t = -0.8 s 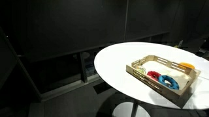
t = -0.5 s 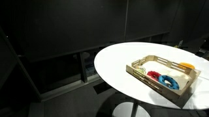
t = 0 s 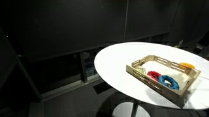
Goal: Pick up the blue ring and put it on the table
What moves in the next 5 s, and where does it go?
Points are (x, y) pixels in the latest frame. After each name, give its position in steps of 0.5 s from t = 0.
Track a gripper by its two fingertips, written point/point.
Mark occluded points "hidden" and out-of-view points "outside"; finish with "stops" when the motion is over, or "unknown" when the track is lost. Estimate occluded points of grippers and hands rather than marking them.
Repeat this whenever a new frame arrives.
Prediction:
blue ring: (169, 83) (169, 83) (169, 83) (169, 83) (169, 83) (169, 83) (169, 83) (168, 82) (166, 81) (165, 77) (168, 67)
gripper: (204, 45)/(195, 52) (197, 53)/(190, 58) (193, 62)/(186, 67) (189, 64)/(182, 69) (187, 66)/(180, 71) (182, 69)/(175, 74) (177, 73)/(170, 78) (175, 77)/(168, 82) (170, 80)/(168, 82) (167, 75)/(164, 77) (170, 66)/(168, 68)

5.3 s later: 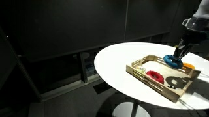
blue ring: (173, 62) (185, 58) (196, 57) (202, 59) (200, 62) (195, 62) (193, 65) stops
gripper: (177, 61)/(174, 63) (190, 58)/(186, 59) (203, 57)/(198, 58) outside/(207, 60) outside/(204, 64) (202, 61)/(197, 63) (202, 61)/(192, 64) (202, 56)/(189, 59) (203, 49)/(190, 50) (207, 41)/(195, 43) (207, 38)/(196, 40)

